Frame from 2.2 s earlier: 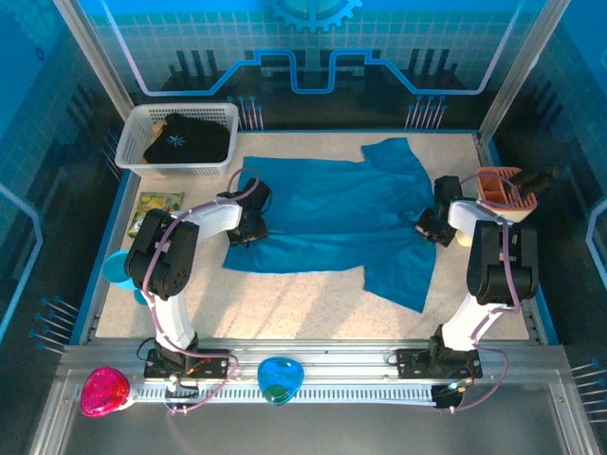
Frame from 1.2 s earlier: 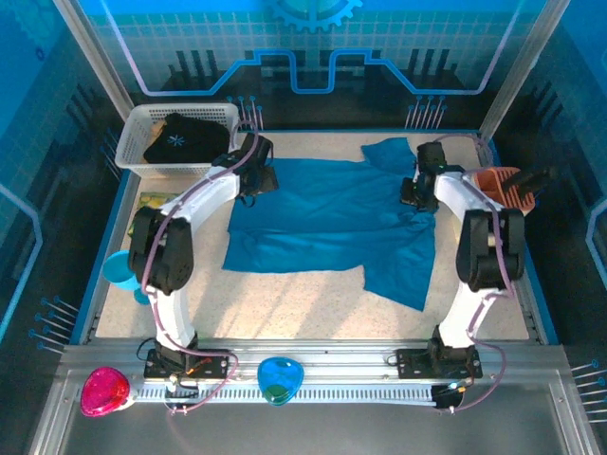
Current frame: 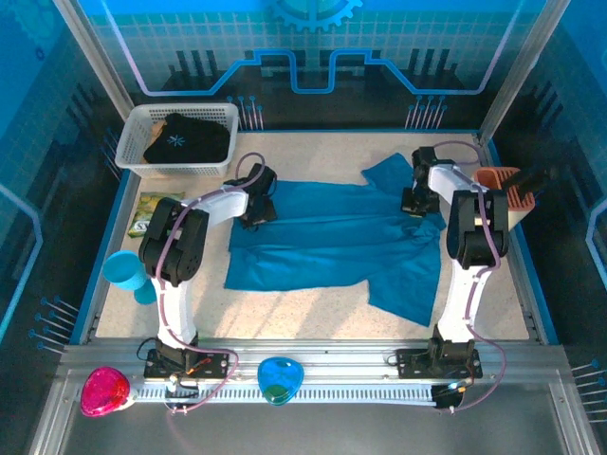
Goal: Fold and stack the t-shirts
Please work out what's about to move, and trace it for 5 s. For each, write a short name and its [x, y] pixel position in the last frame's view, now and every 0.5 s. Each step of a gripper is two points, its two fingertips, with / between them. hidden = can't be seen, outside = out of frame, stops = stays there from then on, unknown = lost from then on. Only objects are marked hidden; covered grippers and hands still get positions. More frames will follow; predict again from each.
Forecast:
robot's left gripper: [252, 222]/[268, 217] [250, 194]/[273, 189] [242, 187]/[258, 185] [244, 180]/[259, 180] [248, 182]/[261, 183] [254, 186]/[254, 186] [257, 188]/[257, 188] stops
robot's right gripper: [414, 215]/[414, 215] [418, 216]/[419, 216] [413, 215]/[415, 215] [414, 220]/[416, 221] [414, 220]/[416, 221] [412, 215]/[417, 217] [402, 180]/[415, 182] [401, 192]/[407, 193] [395, 204]/[406, 206] [401, 174]/[412, 175] [403, 179]/[414, 180]

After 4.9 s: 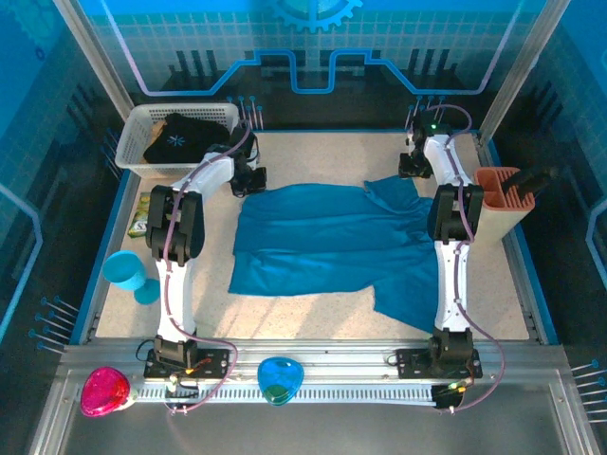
teal t-shirt: [348, 242] [348, 242] [347, 239] [338, 206] [353, 190] [347, 232] [338, 227] [335, 219] stops
robot's left gripper: [259, 191]/[259, 191] [259, 192]/[259, 192] [258, 189]/[259, 189] [231, 131]/[232, 131] [173, 142]/[174, 142] [116, 159]/[117, 159] [179, 119]/[179, 119] [243, 142]/[243, 142] [250, 139]/[250, 139] [247, 148]/[247, 148] [241, 153]/[242, 153]
robot's right gripper: [403, 178]/[414, 178] [402, 177]/[411, 177] [406, 176]/[407, 176] [436, 111]/[437, 111] [515, 118]/[515, 118] [601, 138]/[601, 138] [499, 54]/[500, 53] [415, 110]/[415, 110] [418, 123]/[418, 123] [427, 133]/[428, 133] [429, 161]/[429, 161]

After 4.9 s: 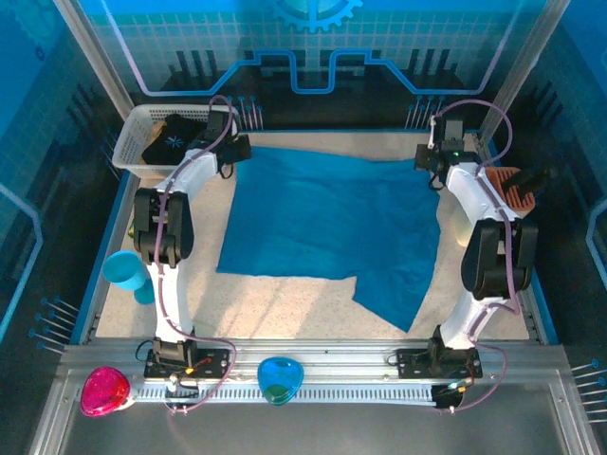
teal t-shirt: [335, 221] [335, 228] [335, 231] [336, 234] stops
robot's left gripper: [242, 150]/[242, 150] [238, 166]/[239, 166] [240, 173]/[241, 173] [226, 190]/[244, 186] [219, 175]/[244, 169] [205, 165]/[234, 158] [204, 171]/[233, 164] [202, 177]/[232, 170] [212, 176]/[236, 173] [247, 186]/[249, 186] [242, 207]/[244, 207]
robot's right gripper: [429, 156]/[429, 156] [433, 176]/[433, 176] [428, 200]/[428, 201] [413, 223]/[418, 225] [396, 202]/[412, 205] [382, 197]/[393, 198] [385, 207]/[385, 207] [368, 219]/[368, 219] [361, 223]/[366, 224] [380, 215]/[381, 215] [376, 238]/[376, 238]

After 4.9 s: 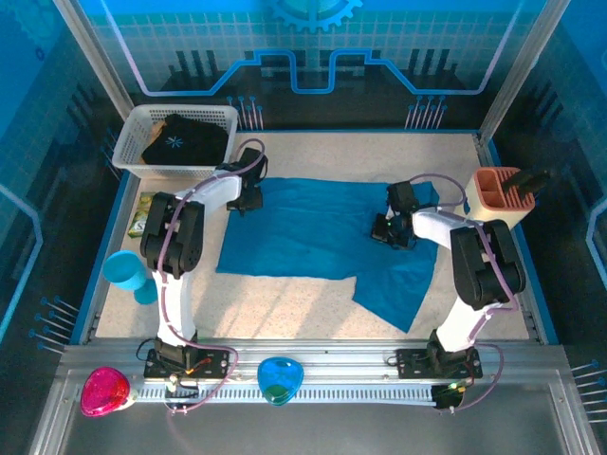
robot's left gripper: [242, 205]/[245, 205] [237, 208]/[241, 208] [206, 237]/[225, 232] [209, 275]/[223, 266] [214, 273]/[225, 264] [218, 268]/[218, 268] [219, 268]/[219, 268] [223, 261]/[223, 261] [229, 249]/[230, 249] stops
robot's right gripper: [377, 236]/[377, 237] [377, 238]/[377, 238] [384, 218]/[388, 218] [377, 221]/[383, 222] [376, 223]/[382, 224] [383, 202]/[392, 201] [390, 251]/[398, 230] [412, 333]/[406, 314] [410, 337]/[403, 321] [402, 333]/[398, 324] [399, 312]/[399, 311]

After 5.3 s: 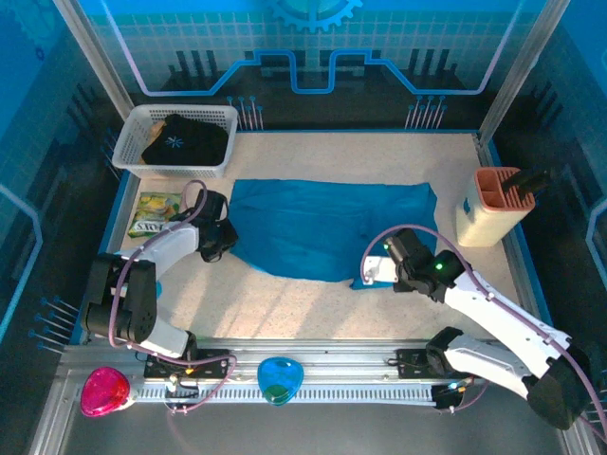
teal t-shirt: [336, 232] [333, 219] [332, 215] [331, 213] [331, 212] [331, 212] [331, 212] [331, 212] [324, 211] [318, 216] [316, 226]
robot's left gripper: [228, 244]/[229, 244] [223, 220]/[223, 219] [227, 213]/[228, 213] [223, 218]/[227, 217] [216, 222]/[228, 215] [208, 194]/[218, 187] [256, 203]/[256, 203] [268, 190]/[269, 190] [262, 203]/[262, 203] [259, 237]/[260, 237] [293, 267]/[293, 267]
robot's right gripper: [397, 264]/[397, 264] [406, 209]/[406, 208] [409, 191]/[409, 190] [403, 194]/[403, 194] [406, 192]/[415, 184] [415, 170]/[436, 168] [400, 217]/[410, 220] [399, 239]/[400, 239] [393, 219]/[393, 219] [375, 185]/[375, 185] [342, 170]/[342, 170]

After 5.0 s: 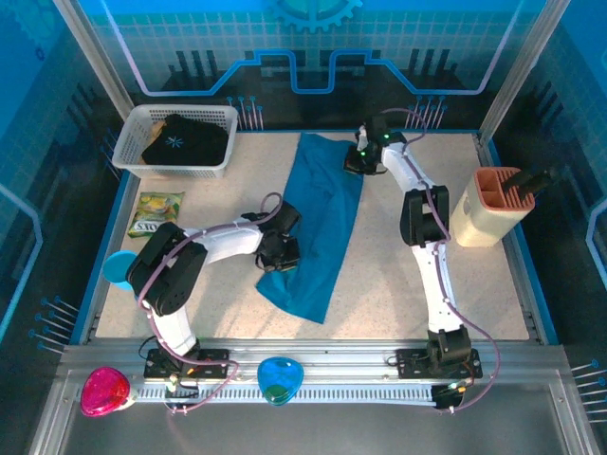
robot's left gripper: [291, 266]/[291, 266] [285, 255]/[292, 252] [275, 263]/[277, 262] [275, 281]/[275, 281] [288, 284]/[288, 284] [284, 262]/[285, 262] [248, 168]/[289, 181] [278, 240]/[287, 277] [290, 282]/[284, 313] [297, 290]/[289, 315] [296, 300]/[295, 301]
robot's right gripper: [344, 170]/[345, 170] [337, 167]/[337, 167] [361, 185]/[361, 185] [343, 207]/[343, 208] [349, 196]/[349, 196] [352, 187]/[354, 187] [365, 216]/[380, 197] [367, 305]/[364, 275] [366, 316]/[362, 289] [366, 312]/[363, 285] [366, 317]/[363, 291]

